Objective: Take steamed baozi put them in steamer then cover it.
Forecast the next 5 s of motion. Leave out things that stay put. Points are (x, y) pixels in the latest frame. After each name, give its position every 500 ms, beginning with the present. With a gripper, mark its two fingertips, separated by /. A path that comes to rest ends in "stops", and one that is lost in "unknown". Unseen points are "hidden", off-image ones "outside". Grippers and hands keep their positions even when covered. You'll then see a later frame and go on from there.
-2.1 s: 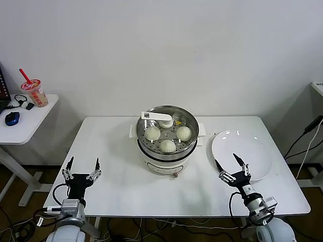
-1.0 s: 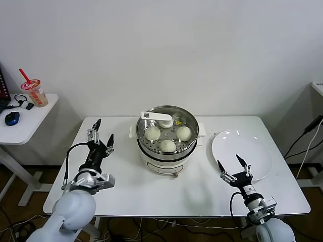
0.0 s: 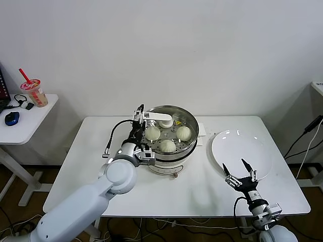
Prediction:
glass lid with white handle: (168, 129) (168, 129) (168, 129) (168, 128) (166, 126) (154, 127) (130, 130) (106, 133) (93, 143) (94, 154) (98, 162)
left gripper: (143, 104)/(144, 121) (145, 103)/(146, 119) (147, 103)/(148, 117) (148, 106)/(148, 115) (145, 103)/(145, 112) (132, 102)/(130, 112) (106, 105)/(105, 115) (80, 108)/(79, 118) (69, 118)/(68, 128) (72, 131)/(71, 139) (78, 140)/(77, 148)

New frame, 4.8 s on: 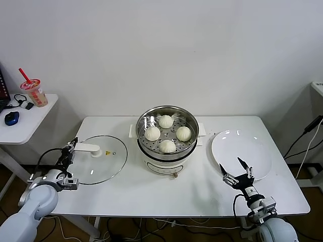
glass lid with white handle: (97, 159) (99, 165) (100, 169) (101, 171) stops
left gripper: (77, 137)/(76, 145) (80, 143)/(78, 151) (81, 148)/(80, 156) (82, 150)/(80, 158) (82, 150)/(81, 160) (82, 151)/(82, 162) (81, 154)/(83, 167) (70, 167)/(77, 181) (59, 174)/(80, 185) (37, 171)/(73, 164) (44, 159)/(76, 154)
right gripper: (220, 163)/(237, 157) (219, 163)/(237, 157) (219, 163)/(237, 157) (218, 162)/(237, 156) (218, 161)/(236, 155) (218, 160)/(236, 154) (217, 158)/(235, 152) (216, 158)/(233, 151) (214, 150)/(232, 142) (207, 129)/(226, 118) (188, 120)/(203, 103)

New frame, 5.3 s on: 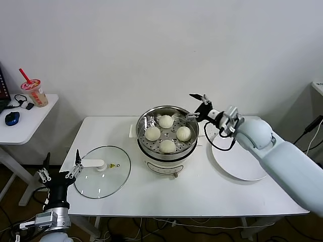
white baozi: (166, 122) (166, 122) (166, 122) (166, 122) (166, 122) (166, 122) (166, 122) (166, 121) (166, 119) (171, 117) (191, 113)
left gripper: (49, 152)/(78, 149) (52, 153)/(80, 150) (53, 152)/(81, 149) (52, 152)/(80, 150) (50, 154)/(78, 152) (51, 155)/(79, 153) (52, 156)/(79, 155) (52, 157)/(80, 156) (54, 158)/(82, 157) (57, 159)/(84, 158) (60, 160)/(87, 159)
right gripper: (177, 114)/(189, 94) (168, 123)/(173, 104) (173, 124)/(174, 106) (175, 123)/(174, 106) (172, 124)/(170, 109) (170, 126)/(168, 111) (168, 127)/(167, 114) (167, 128)/(166, 115) (167, 125)/(167, 113) (172, 123)/(171, 111) (191, 120)/(191, 107)

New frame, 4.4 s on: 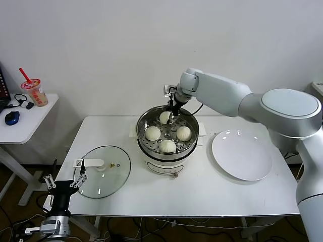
white baozi: (167, 117) (187, 114) (208, 114) (229, 126) (233, 132) (233, 137) (232, 140) stops
left gripper: (56, 159)/(83, 158) (60, 160)/(87, 159) (63, 160)/(90, 160) (64, 161)/(91, 160) (65, 162)/(91, 162) (65, 163)/(91, 163) (63, 164)/(90, 164) (66, 162)/(93, 163) (69, 161)/(95, 161) (69, 160)/(95, 160) (67, 158)/(94, 158)
right gripper: (168, 124)/(167, 111) (187, 121)/(187, 108) (208, 121)/(208, 108) (229, 132)/(229, 120) (233, 138)/(234, 125) (233, 142)/(234, 130) (232, 146)/(233, 132) (226, 133)/(225, 118) (219, 120)/(217, 104) (191, 115)/(186, 99) (168, 127)/(164, 111)

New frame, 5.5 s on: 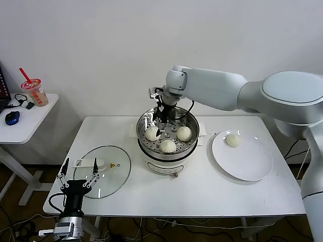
white baozi: (152, 134) (152, 134) (152, 134) (153, 132) (157, 127) (178, 119) (217, 128) (231, 146) (230, 154) (225, 156) (225, 158)
left gripper: (69, 157)/(96, 157) (69, 158)/(96, 158) (69, 157)/(97, 158) (69, 157)/(96, 158) (70, 159)/(97, 159) (72, 160)/(99, 160) (77, 160)/(103, 161) (80, 161)/(106, 162) (81, 163)/(107, 165) stops
right gripper: (156, 136)/(153, 120) (154, 140)/(151, 125) (154, 140)/(151, 126) (154, 138)/(152, 125) (158, 132)/(156, 119) (180, 125)/(177, 111) (219, 134)/(217, 120) (233, 152)/(231, 139) (231, 160)/(230, 147) (227, 161)/(225, 149) (227, 164)/(224, 150)

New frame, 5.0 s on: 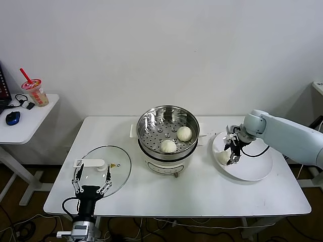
left gripper: (83, 163)/(109, 165) (86, 162)/(111, 164) (88, 161)/(113, 163) (91, 159)/(116, 162) (93, 159)/(118, 162) stops
right gripper: (227, 164)/(224, 150) (230, 153)/(226, 137) (220, 130)/(215, 113) (193, 126)/(188, 108) (178, 137)/(170, 120) (177, 137)/(166, 122) (178, 136)/(160, 127) (181, 141)/(160, 137) (180, 144)/(160, 142) (179, 146)/(160, 145) (178, 147)/(158, 147)

